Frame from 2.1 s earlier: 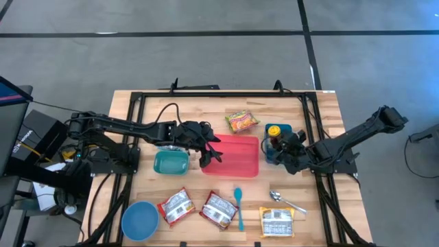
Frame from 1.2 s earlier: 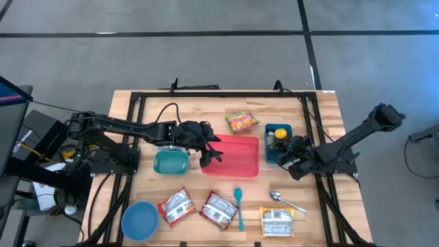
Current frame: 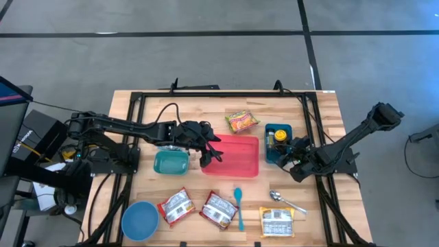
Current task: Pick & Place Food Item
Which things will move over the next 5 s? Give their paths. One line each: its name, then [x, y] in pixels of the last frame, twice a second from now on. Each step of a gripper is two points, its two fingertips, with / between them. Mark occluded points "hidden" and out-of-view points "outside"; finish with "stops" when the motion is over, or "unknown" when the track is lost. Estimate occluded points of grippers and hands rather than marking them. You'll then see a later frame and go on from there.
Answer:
robot's left gripper: [221, 141]/[223, 153] [221, 141]/[223, 153] [221, 141]/[223, 153] [221, 141]/[223, 153] [221, 141]/[223, 153] [221, 141]/[223, 153] [221, 141]/[223, 153] [221, 141]/[223, 153] [220, 141]/[221, 153] [214, 142]/[215, 155] [210, 140]/[212, 153]
robot's right gripper: [276, 145]/[282, 140] [276, 145]/[282, 140] [275, 145]/[280, 140] [276, 144]/[278, 142] [277, 143]/[279, 142] [278, 142]/[278, 142] [278, 144]/[278, 144] [277, 147]/[277, 147] [277, 146]/[277, 146] [271, 150]/[271, 150] [269, 152]/[269, 152]

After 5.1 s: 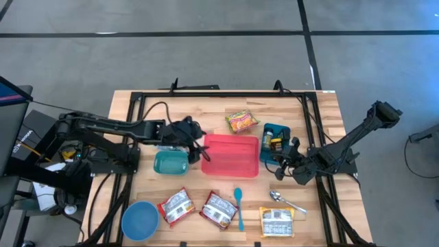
robot's left gripper: [207, 134]/[210, 147] [185, 118]/[191, 129] [175, 108]/[182, 115] [160, 112]/[169, 115] [151, 121]/[162, 123] [155, 131]/[164, 133] [156, 137]/[165, 139] [161, 135]/[169, 136] [162, 134]/[167, 134] stops

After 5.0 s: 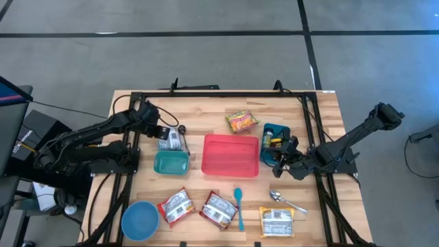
light blue snack packet: [169, 139] [168, 137] [167, 132] [171, 126] [178, 120] [190, 125] [204, 138] [210, 141] [215, 142] [220, 142] [223, 141]
robot's left gripper: [164, 134]/[164, 134] [166, 131]/[166, 131] [165, 127]/[165, 127] [169, 123]/[169, 123] [176, 117]/[176, 117] [184, 123]/[184, 123] [200, 137]/[200, 137] [211, 139]/[211, 139] [216, 141]/[216, 141] stops

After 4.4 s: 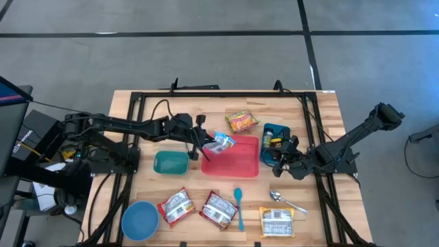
robot's left gripper: [216, 141]/[216, 141] [218, 140]/[218, 140] [219, 137]/[219, 137] [219, 137]/[219, 137] [219, 137]/[218, 139] [219, 134]/[218, 139] [213, 128]/[214, 133] [204, 140]/[205, 144] [205, 148]/[205, 152] stops
robot's right gripper: [268, 149]/[268, 149] [268, 147]/[268, 147] [268, 148]/[268, 148] [268, 148]/[268, 148] [268, 148]/[268, 148] [268, 148]/[268, 148] [268, 148]/[268, 148] [268, 146]/[268, 146] [270, 134]/[270, 134] [257, 128]/[257, 128] [257, 116]/[257, 116]

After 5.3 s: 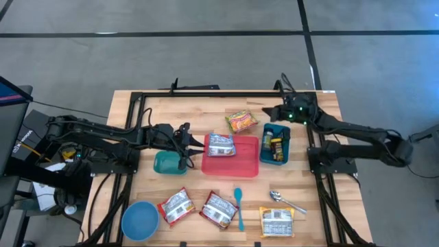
robot's right gripper: [262, 108]/[262, 108] [268, 110]/[268, 110] [259, 115]/[259, 115] [262, 121]/[265, 121] [260, 119]/[263, 119] [258, 119]/[261, 119] [256, 122]/[259, 122] [252, 119]/[255, 120] [252, 122]/[255, 122] [253, 122]/[254, 122] [251, 118]/[251, 118]

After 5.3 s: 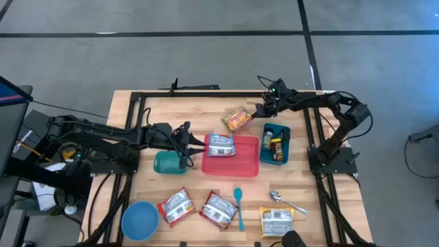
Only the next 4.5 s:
colorful noodle packet: [237, 119] [246, 113] [255, 109] [254, 113] [252, 122] [247, 138] [244, 147] stops
robot's right gripper: [251, 116]/[251, 116] [253, 106]/[253, 106] [255, 101]/[255, 101] [257, 101]/[257, 101] [253, 113]/[253, 113] [249, 134]/[249, 134] [247, 140]/[247, 140] [242, 143]/[242, 143] [247, 139]/[247, 139] [251, 139]/[251, 139]

